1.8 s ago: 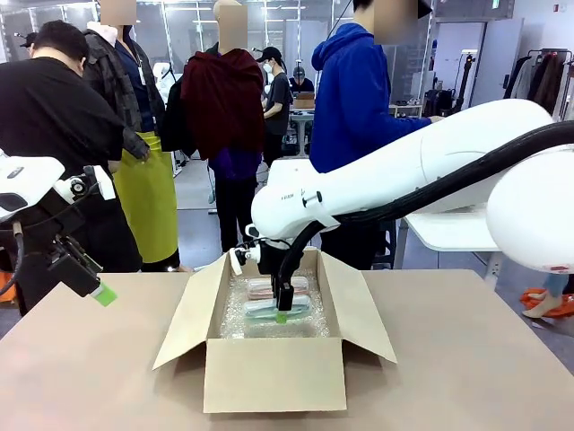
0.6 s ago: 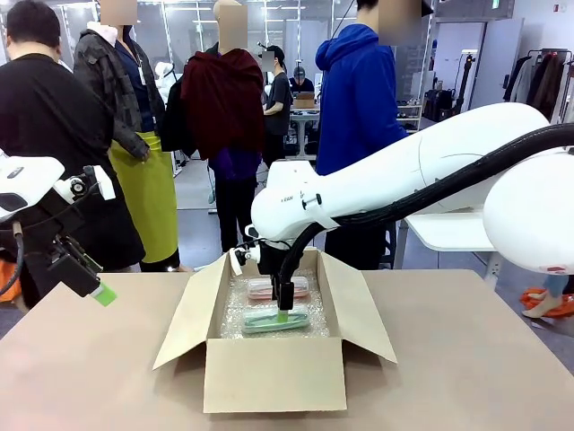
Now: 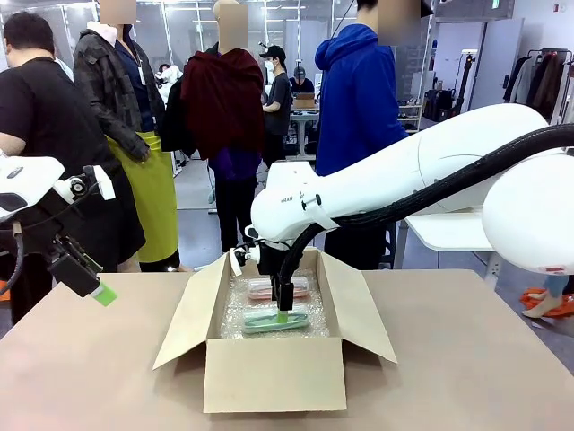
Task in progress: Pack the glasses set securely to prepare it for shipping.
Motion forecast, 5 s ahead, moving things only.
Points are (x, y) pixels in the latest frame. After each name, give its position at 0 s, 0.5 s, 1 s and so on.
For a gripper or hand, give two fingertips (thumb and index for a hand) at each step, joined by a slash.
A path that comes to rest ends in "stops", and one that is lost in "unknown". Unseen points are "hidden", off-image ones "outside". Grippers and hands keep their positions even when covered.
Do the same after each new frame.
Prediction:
left gripper: (111, 300)/(101, 269) (111, 300)/(101, 269) (111, 300)/(101, 269) (111, 300)/(101, 269) (111, 300)/(101, 269) (110, 300)/(100, 269) (109, 277)/(95, 262) (131, 273)/(110, 282) (159, 287)/(136, 308) (162, 289)/(139, 311) (169, 295)/(147, 320)
right gripper: (283, 322)/(282, 311) (283, 321)/(282, 310) (300, 290)/(299, 280) (347, 288)/(346, 280) (396, 299)/(394, 291) (408, 303)/(405, 296) stops

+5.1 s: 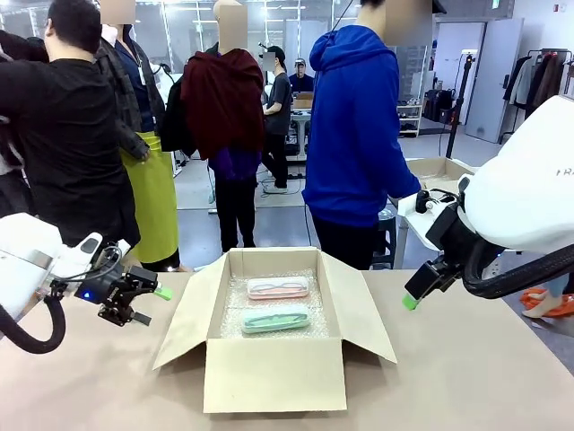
green glasses case: (275, 319) (275, 319) (275, 319) (276, 319) (278, 319) (269, 319) (221, 319) (173, 319) (145, 316) (118, 314) (112, 313)
pink glasses case: (278, 287) (278, 287) (278, 287) (278, 287) (279, 287) (271, 287) (230, 288) (188, 288) (162, 286) (136, 283) (131, 283)
cardboard box lined with bubble wrap: (275, 329) (275, 329) (275, 328) (275, 328) (276, 328) (265, 327) (208, 326) (152, 325) (128, 323) (103, 320) (99, 320)
cardboard box lined with bubble wrap: (439, 184) (439, 184) (439, 184) (439, 184) (439, 184) (439, 184) (439, 183) (439, 182) (436, 182) (433, 181) (424, 175)
left gripper: (170, 296)/(149, 322) (179, 301)/(162, 331) (180, 304)/(169, 331) (172, 303)/(166, 319) (168, 304)/(166, 309) (157, 301)/(155, 306) (105, 293)/(102, 298) (53, 286)/(50, 290) outside outside outside
hand on the left: (426, 188)/(425, 196) (426, 187)/(425, 195) (426, 186)/(425, 195) (426, 186)/(425, 195) (426, 186)/(425, 195) (426, 186)/(425, 195) (426, 185)/(424, 195) (425, 185)/(423, 195) (421, 182)/(417, 192) (416, 179)/(410, 188) (398, 176)/(393, 185)

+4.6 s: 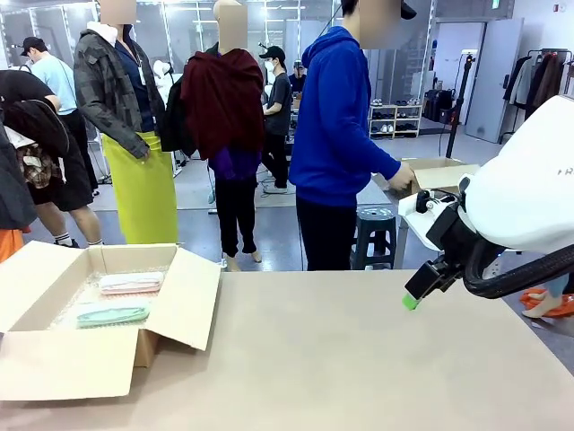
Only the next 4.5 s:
cardboard box lined with bubble wrap: (432, 181) (422, 173) (412, 165) (404, 166) (402, 208) (368, 250) (310, 297) (284, 321) stops
hand on the left: (415, 179)/(409, 188) (393, 175)/(388, 185) (371, 171)/(368, 182) (350, 172)/(348, 185) (330, 195)/(332, 214) (302, 193)/(295, 202) (252, 233)/(243, 235) (231, 251)/(222, 252) stops
hand on the right: outside outside outside (426, 127)/(432, 130) (439, 174)/(449, 178) (395, 202)/(406, 207) (348, 235)/(360, 235) (330, 251)/(341, 252) stops

